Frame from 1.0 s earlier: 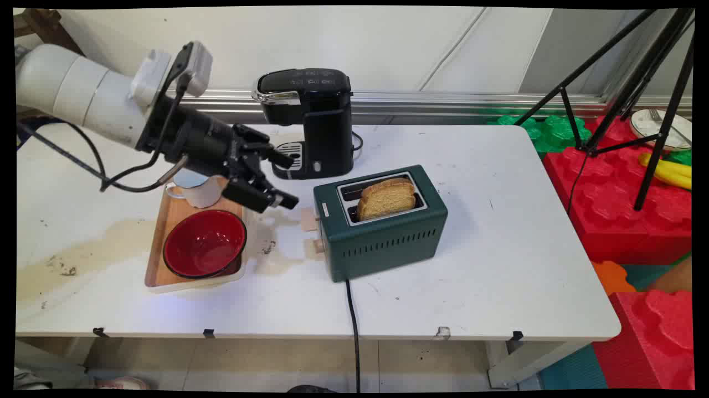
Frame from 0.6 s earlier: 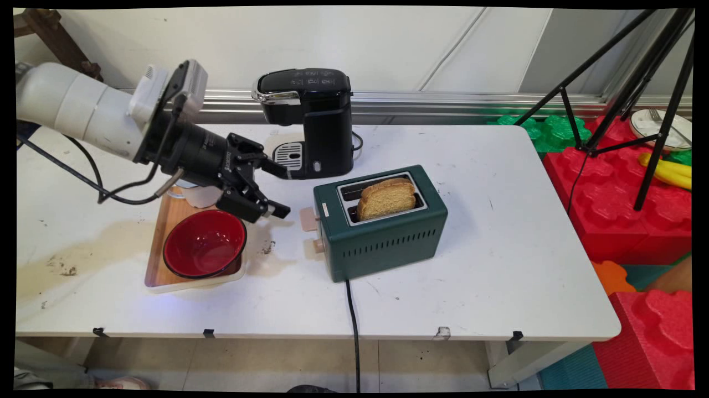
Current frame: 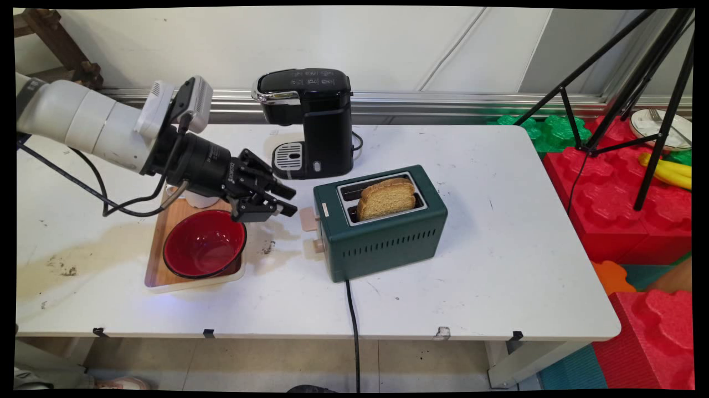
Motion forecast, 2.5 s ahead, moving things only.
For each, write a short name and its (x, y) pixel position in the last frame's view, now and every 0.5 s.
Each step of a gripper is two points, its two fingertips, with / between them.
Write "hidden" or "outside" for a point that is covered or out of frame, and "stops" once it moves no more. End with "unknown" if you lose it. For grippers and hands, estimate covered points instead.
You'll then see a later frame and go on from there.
beige toaster lever: (309, 220) (309, 220) (309, 220) (311, 226) (312, 232) (312, 234)
black robot gripper: (294, 193)/(295, 211) (301, 204)/(299, 211) (312, 206)/(309, 213) (315, 215)/(311, 221) (315, 221)/(312, 226) (317, 223)/(314, 229)

